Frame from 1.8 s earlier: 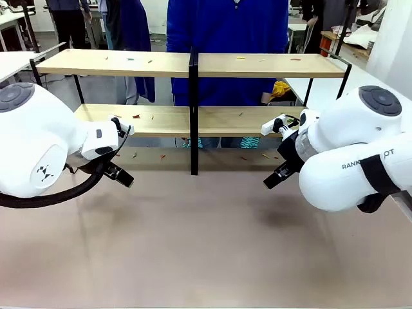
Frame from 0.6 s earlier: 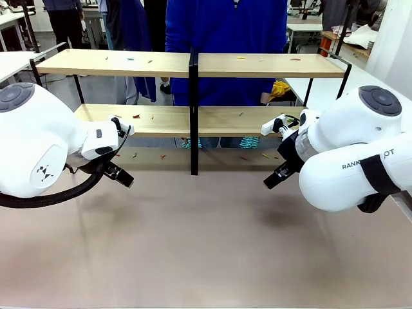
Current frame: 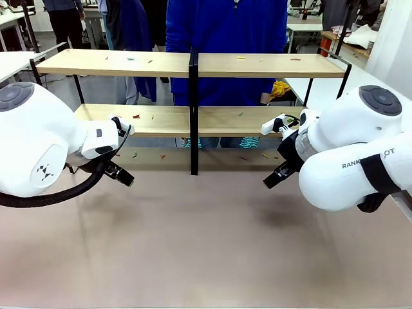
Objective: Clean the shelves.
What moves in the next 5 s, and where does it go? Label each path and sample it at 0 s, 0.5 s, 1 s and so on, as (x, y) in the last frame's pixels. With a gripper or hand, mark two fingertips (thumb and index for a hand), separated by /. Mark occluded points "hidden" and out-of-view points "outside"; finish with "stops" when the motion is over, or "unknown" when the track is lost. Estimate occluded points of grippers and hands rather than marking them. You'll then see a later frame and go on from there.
turquoise microfiber duster: (250, 138) (250, 138) (248, 137) (229, 105) (228, 71) (238, 35) (247, 6) (255, 6) (262, 5) (268, 8) (273, 14)
hand on the right: outside outside outside (244, 89)/(250, 95) (243, 67)/(246, 72) (242, 30)/(239, 33) (242, 0)/(234, 3) (246, 3)/(241, 9) (250, 5)/(248, 16) (250, 13)/(250, 23) (249, 20)/(251, 29)
robot's left gripper: (130, 186)/(108, 172) (118, 128)/(93, 110) (67, 75)/(28, 58) (77, 64)/(37, 55) (92, 70)/(53, 61) (99, 77)/(61, 68) (99, 78)/(61, 69) (97, 77)/(59, 69) (97, 78)/(60, 69) (98, 80)/(61, 71) (99, 82)/(62, 73)
robot's right gripper: (286, 169)/(265, 185) (325, 118)/(298, 132) (369, 81)/(336, 96) (356, 81)/(323, 94) (350, 86)/(317, 98) (346, 92)/(310, 98) (363, 77)/(322, 83) (375, 49)/(331, 53) (361, 45)/(318, 49) (344, 59)/(307, 62) (343, 63)/(306, 66)

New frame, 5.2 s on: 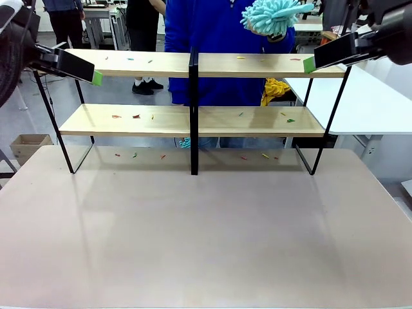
hand on the right: (249, 21)/(252, 31) outside outside outside outside outside outside outside outside (250, 95)/(252, 105) (258, 138)/(258, 143)
robot's right gripper: (343, 63)/(306, 66) (343, 63)/(306, 65) (359, 32)/(345, 4) (324, 47)/(315, 8) (286, 58)/(274, 24) (288, 48)/(277, 10) (282, 33)/(280, 24) (279, 31)/(279, 30) (282, 32)/(280, 27) (309, 25)/(307, 20) outside

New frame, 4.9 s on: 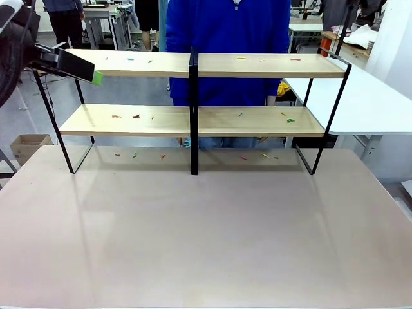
turquoise microfiber duster: hidden hidden hidden hidden hidden (360, 77) (364, 62) (364, 79) (370, 189) (370, 196) (347, 157)
turquoise microfiber duster: (191, 142) (186, 144) hidden (192, 135) (225, 108) (221, 115) (228, 120) (211, 72) (175, 14) (167, 37) (123, 36)
hand on the left: (186, 138)/(181, 144) (181, 142)/(176, 148) (182, 143)/(177, 149) (188, 131)/(184, 137) (219, 103)/(215, 108) (208, 102)/(205, 110) (198, 97)/(193, 104) (175, 59)/(169, 64) (165, 13)/(162, 24) (167, 12)/(157, 15) (118, 8)/(107, 11)
hand on the right: (261, 136)/(259, 141) (251, 143)/(255, 149) (253, 143)/(257, 149) (246, 134)/(247, 140) (229, 105)/(230, 113) (229, 107)/(230, 115) (239, 111)/(241, 119) outside outside outside outside

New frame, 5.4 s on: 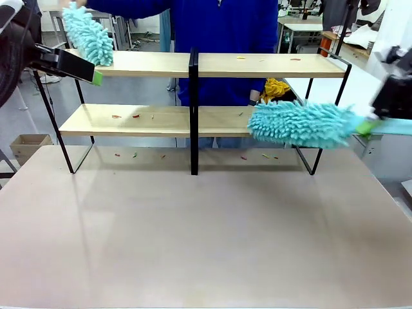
turquoise microfiber duster: (328, 125) (299, 120) (270, 115) (267, 116) (281, 121) (294, 126) (310, 126) (289, 125) (281, 134) hidden hidden
turquoise microfiber duster: (88, 35) (86, 23) (85, 10) (105, 32) (137, 78) (170, 123) hidden hidden (183, 142) (174, 138) (162, 134)
blue paper scrap: (241, 114) hidden hidden hidden hidden hidden (334, 161) stops
hand on the left: (80, 5)/(67, 8) outside outside outside outside (182, 136)/(177, 142) (177, 140)/(173, 146) (174, 142)/(170, 148) (178, 138)/(174, 144) (176, 124)/(171, 128) (170, 108)/(164, 111)
robot's right gripper: (364, 137)/(361, 135) (296, 132)/(293, 130) (287, 131)/(284, 129) (271, 130)/(268, 129) (269, 151)/(265, 150) (288, 151)/(284, 149) (322, 149)/(317, 147) (295, 146)/(290, 145) (289, 149)/(286, 147) outside outside

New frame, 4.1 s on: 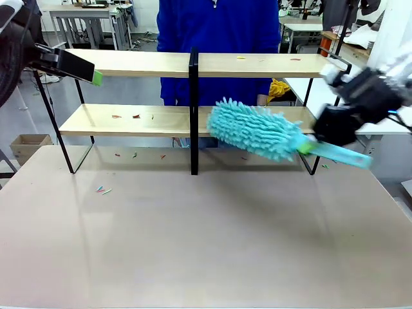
turquoise microfiber duster: (280, 136) hidden hidden hidden hidden hidden hidden (354, 154) (330, 155) (291, 155) (229, 147)
turquoise microfiber duster: (183, 142) (171, 138) (160, 134) (149, 131) (138, 129) (134, 129) (156, 134) (177, 140) hidden hidden hidden
red paper scrap: (117, 154) (117, 154) (117, 154) (105, 155) (86, 156) (70, 156) stops
green paper scrap: (135, 155) (135, 155) (135, 155) (118, 154) (91, 152) (70, 151) stops
orange paper scrap: (163, 156) hidden hidden hidden hidden (73, 158) stops
hand on the left: (180, 137)/(176, 142) (174, 121)/(169, 125) (169, 105)/(163, 107) (164, 100)/(156, 102) (158, 103)/(148, 104) (155, 108)/(144, 109) (166, 121)/(158, 125) (176, 134)/(171, 140) outside outside outside
hand on the right: outside outside (254, 110)/(255, 118) outside outside outside outside (251, 140)/(253, 145) outside outside outside
robot's right gripper: (312, 157)/(310, 155) outside outside outside outside outside outside outside (400, 159)/(400, 162) (313, 171)/(310, 174) (255, 160)/(250, 162)

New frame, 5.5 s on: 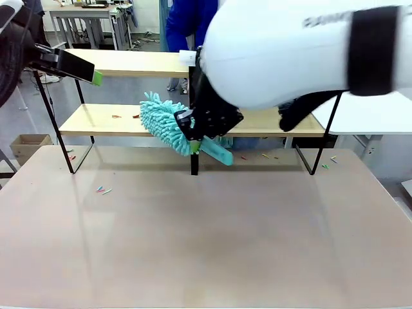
turquoise microfiber duster: (180, 130) (177, 119) (150, 121) (122, 122) (121, 127) (138, 133) (154, 140) (277, 183) (274, 173) (343, 57) (383, 19)
turquoise microfiber duster: (219, 129) (218, 132) (247, 131) (276, 130) (288, 130) (290, 131) (291, 133) (277, 127) (243, 125) (275, 129) (270, 123)
red paper scrap: (136, 117) (136, 117) hidden hidden hidden hidden (35, 190) stops
yellow paper scrap: hidden (153, 117) hidden hidden hidden hidden (61, 197) stops
red paper scrap: (243, 158) (243, 158) (270, 158) (296, 159) (312, 159) (321, 160) (331, 161) hidden hidden (331, 161) (331, 161)
yellow paper scrap: (265, 155) (265, 155) hidden hidden hidden hidden (331, 155) (331, 155) hidden (331, 155) (331, 155)
orange paper scrap: (276, 158) (276, 158) (290, 158) (303, 158) hidden hidden hidden hidden hidden (315, 157) (315, 157)
hand on the left: outside outside outside (267, 102)/(263, 107) (267, 102)/(263, 107) (268, 102)/(263, 107) (268, 102)/(263, 107) (255, 101)/(250, 107) (223, 102)/(219, 107) (251, 103)/(246, 107) (246, 101)/(241, 106)
robot's right gripper: (201, 149)/(195, 149) (189, 137)/(184, 138) (171, 136)/(166, 136) (138, 139)/(133, 139) (108, 150)/(104, 151) (141, 135)/(138, 135) (195, 152)/(192, 153) (337, 184)/(339, 186) (339, 175)/(341, 178) outside outside

